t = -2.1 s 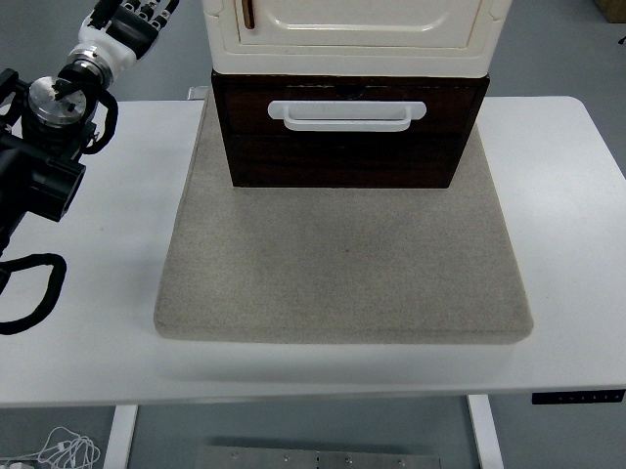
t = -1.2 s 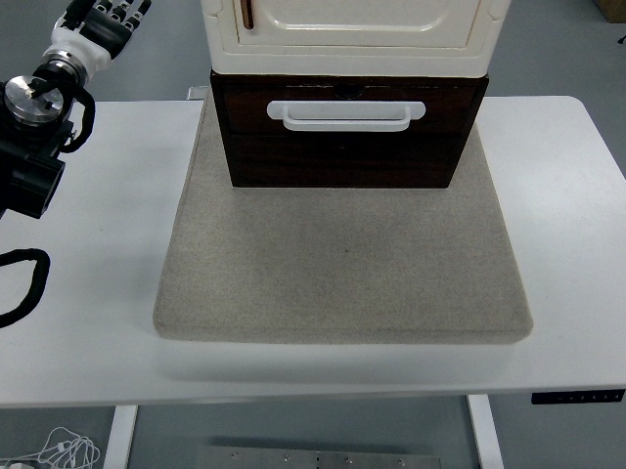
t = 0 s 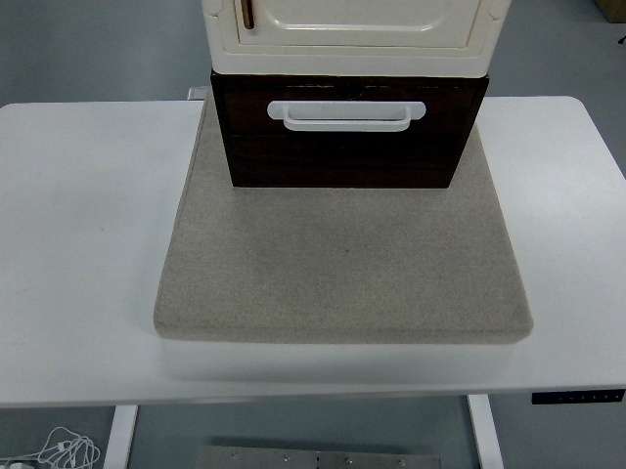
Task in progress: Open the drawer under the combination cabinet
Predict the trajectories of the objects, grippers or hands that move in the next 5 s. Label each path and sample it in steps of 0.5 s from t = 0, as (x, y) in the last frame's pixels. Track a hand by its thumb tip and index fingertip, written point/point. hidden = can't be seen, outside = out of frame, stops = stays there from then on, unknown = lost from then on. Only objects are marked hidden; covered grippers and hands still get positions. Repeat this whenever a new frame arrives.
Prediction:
left robot hand: outside outside outside (363, 101)/(407, 16) (308, 138)/(369, 66) (303, 156)/(355, 96) (308, 163)/(351, 104) (305, 164)/(348, 106) (318, 173)/(359, 114) (321, 181)/(362, 123) (329, 185)/(373, 128)

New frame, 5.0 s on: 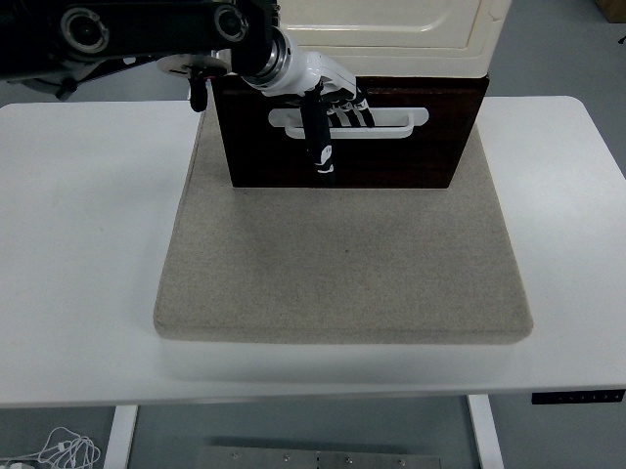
dark wooden drawer with white handle: (349, 116) (350, 121) (352, 125) (353, 130) stops
left robot hand: (329, 185)/(373, 128) (332, 191)/(379, 136) (334, 198)/(384, 144) (335, 209)/(391, 157) (332, 216)/(394, 165) (352, 210)/(422, 154) (414, 122)/(493, 44) outside outside outside outside

